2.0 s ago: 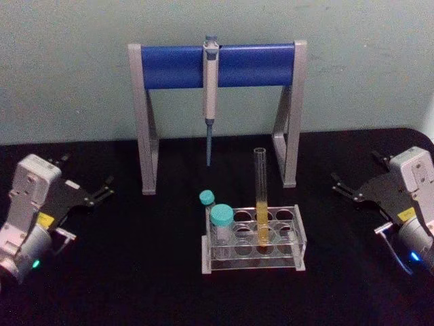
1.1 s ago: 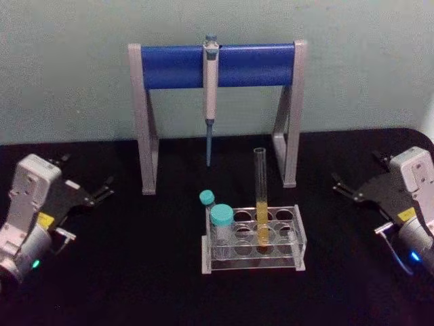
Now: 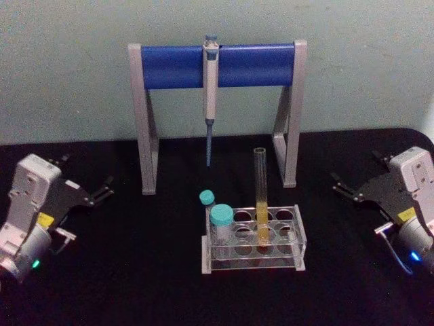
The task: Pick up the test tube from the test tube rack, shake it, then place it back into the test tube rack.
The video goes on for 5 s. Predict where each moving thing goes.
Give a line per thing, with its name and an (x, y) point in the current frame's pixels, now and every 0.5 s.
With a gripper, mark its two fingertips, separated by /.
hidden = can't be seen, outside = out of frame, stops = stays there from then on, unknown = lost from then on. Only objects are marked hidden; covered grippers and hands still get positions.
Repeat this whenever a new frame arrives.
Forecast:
robot's right gripper: (337, 174)/(375, 153) (337, 174)/(375, 153) (337, 174)/(375, 153) (337, 174)/(375, 153) (330, 175)/(369, 153) (305, 183)/(342, 161) (276, 191)/(307, 168) (255, 195)/(282, 171) (244, 189)/(270, 168) (243, 189)/(270, 167) (249, 183)/(265, 171)

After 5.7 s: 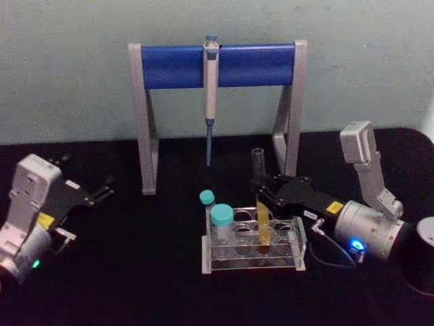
glass test tube with yellow liquid: (261, 200) (262, 191) (264, 164) (262, 141) (269, 136) (275, 148) (254, 158) (262, 143) (278, 142) (279, 159) (261, 162)
robot's right gripper: (255, 180)/(261, 175) (256, 175)/(262, 169) (261, 155)/(268, 149) (257, 121)/(264, 114) (261, 117)/(268, 111) (282, 137)/(289, 131) (249, 143)/(256, 136) (259, 122)/(266, 116) (276, 123)/(284, 118) (280, 150)/(288, 144) (249, 144)/(256, 138)

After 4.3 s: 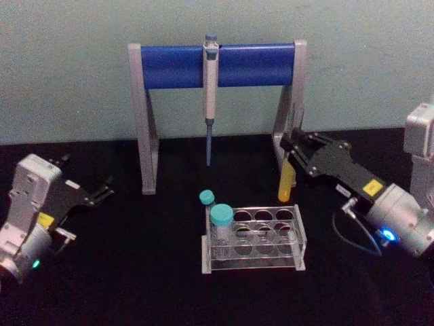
glass test tube with yellow liquid: (291, 152) (261, 170) (261, 149) (267, 149) (277, 161) (272, 164) (254, 153) (271, 142) (273, 142) (273, 153) (273, 165)
robot's right gripper: (288, 136)/(296, 130) (259, 154)/(266, 148) (249, 131)/(256, 125) (266, 125)/(274, 120) (287, 134)/(295, 129) (263, 155)/(270, 149) (248, 135)/(256, 129) (269, 126)/(277, 120) (270, 124)/(278, 119) (271, 136)/(278, 130) (273, 157)/(281, 151)

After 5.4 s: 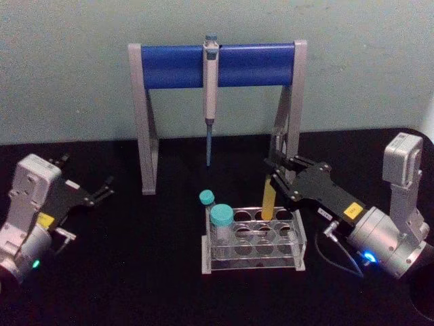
glass test tube with yellow liquid: (273, 174) (271, 184) (269, 193) (268, 199) (266, 202) (261, 201) stops
robot's right gripper: (269, 159)/(277, 153) (268, 167)/(275, 161) (267, 177)/(274, 172) (264, 187)/(271, 181) (263, 188)/(270, 183) (258, 191)/(273, 180) (251, 197)/(280, 175) (250, 198)/(281, 174) (279, 199)/(313, 177) (319, 193)/(359, 181) (315, 214)/(354, 203)

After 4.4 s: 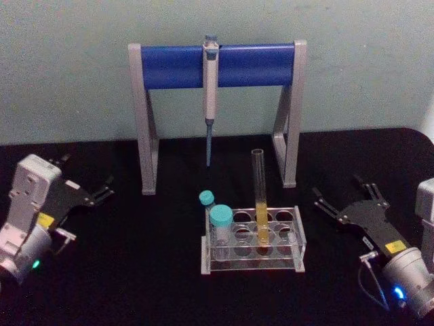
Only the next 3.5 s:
robot's right gripper: (317, 190)/(356, 177) (315, 212)/(354, 201) (313, 217)/(351, 207) stops

